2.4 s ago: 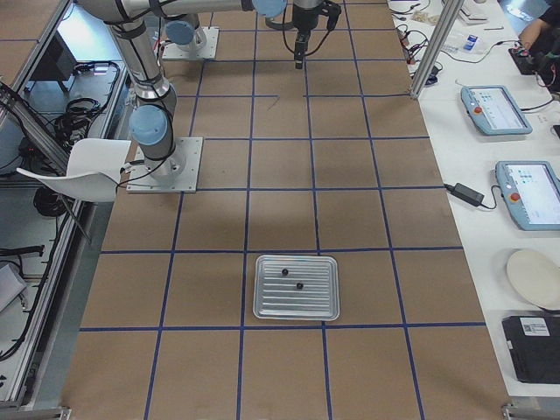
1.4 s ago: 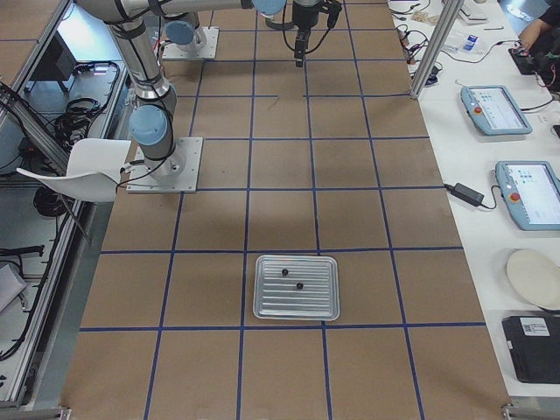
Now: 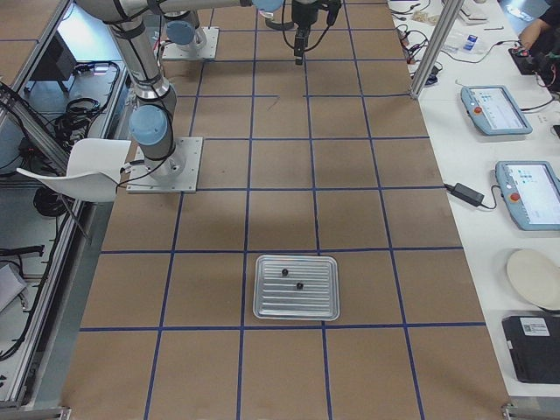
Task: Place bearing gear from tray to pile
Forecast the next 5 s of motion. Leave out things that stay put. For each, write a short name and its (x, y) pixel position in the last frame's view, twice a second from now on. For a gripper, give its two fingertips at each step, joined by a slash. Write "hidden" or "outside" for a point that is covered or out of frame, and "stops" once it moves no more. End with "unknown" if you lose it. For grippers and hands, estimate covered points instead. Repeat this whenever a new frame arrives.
robot's right gripper: (304, 47)/(299, 64) (304, 54)/(301, 71) (308, 76)/(306, 92) (316, 119)/(314, 139) (317, 183)/(316, 208) (306, 236)/(312, 264) (304, 258)/(309, 285) (299, 265)/(303, 292) (296, 268)/(300, 293) (297, 275)/(300, 297) (298, 278)/(300, 295)

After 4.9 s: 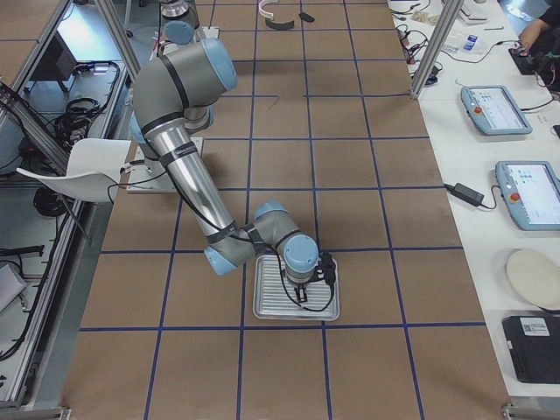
small black bearing gear: hidden hidden hidden (327, 206) (328, 137) (317, 108) (311, 92) (311, 93) hidden hidden hidden
robot's left gripper: outside outside outside outside outside outside outside outside outside (308, 19)/(310, 29) (315, 56)/(317, 68)
robot's right gripper: (298, 277)/(300, 296) (299, 283)/(300, 290) (305, 269)/(306, 277) (329, 189)/(331, 195) (327, 123)/(328, 128) (320, 91)/(319, 95) (309, 88)/(308, 92) (323, 88)/(319, 101) (338, 109)/(335, 126) (332, 170)/(336, 192) (306, 236)/(315, 262)

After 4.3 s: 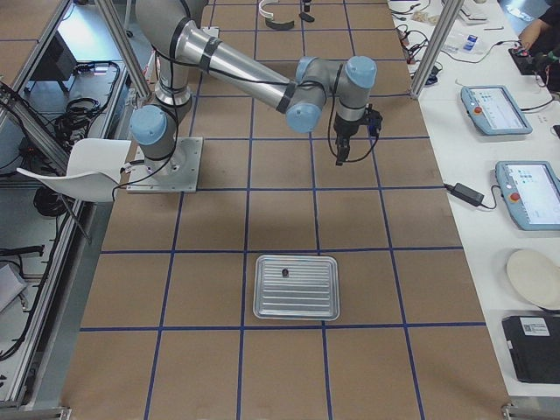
small black bearing gear: hidden hidden hidden (311, 93) (311, 86) (311, 68) (312, 51) (312, 39) hidden hidden hidden
small black bearing gear: (284, 272) (284, 272) (284, 272) (284, 272) hidden hidden hidden (307, 202) (301, 132) (301, 113) (300, 98)
robot's left gripper: (305, 1)/(307, 10) (314, 45)/(316, 56) (313, 71)/(314, 84) (311, 81)/(311, 96) (310, 86)/(310, 93) (312, 82)/(312, 86) (316, 54)/(316, 58) (310, 25)/(310, 29) (302, 6)/(302, 9) (301, 6)/(301, 8) (307, 8)/(306, 11)
robot's right gripper: (338, 145)/(339, 165) (317, 212)/(323, 237) (289, 256)/(298, 282) (283, 259)/(291, 283) (283, 263)/(290, 282) (284, 270)/(286, 277) (290, 262)/(292, 269) (307, 194)/(309, 200) (301, 127)/(301, 132) (298, 99)/(297, 103) (301, 86)/(299, 90)

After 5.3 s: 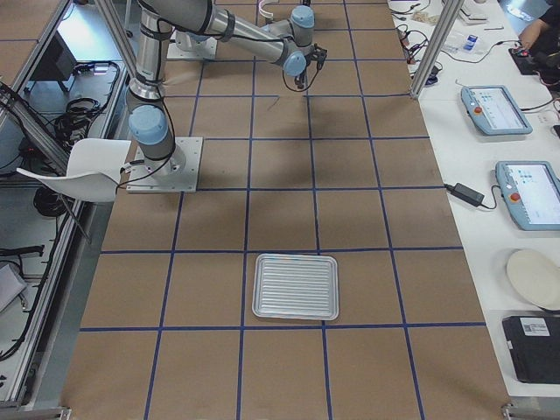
robot's left gripper: (308, 8)/(307, 11) (309, 3)/(307, 10) (310, 2)/(308, 12) (315, 17)/(314, 28) (308, 45)/(310, 57) (302, 67)/(305, 80) (301, 78)/(303, 89) (302, 85)/(304, 94) (304, 87)/(305, 91) (307, 74)/(308, 77) (315, 36)/(315, 39)
robot's right gripper: (301, 83)/(300, 87) (314, 68)/(311, 80) (342, 40)/(339, 55) (341, 45)/(343, 62) (336, 52)/(339, 71) (325, 54)/(326, 71) (324, 64)/(324, 82) (329, 59)/(326, 76) (329, 57)/(326, 75) (326, 53)/(323, 70) (317, 55)/(314, 73)

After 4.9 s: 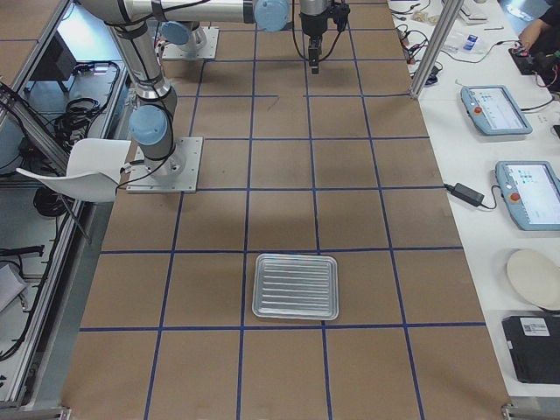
robot's left gripper: (313, 46)/(314, 49) (314, 15)/(314, 17) (314, 9)/(313, 12) (315, 11)/(315, 13) (314, 10)/(314, 13) (314, 7)/(312, 13) (318, 2)/(316, 12) (322, 12)/(322, 24) outside/(310, 8) outside outside

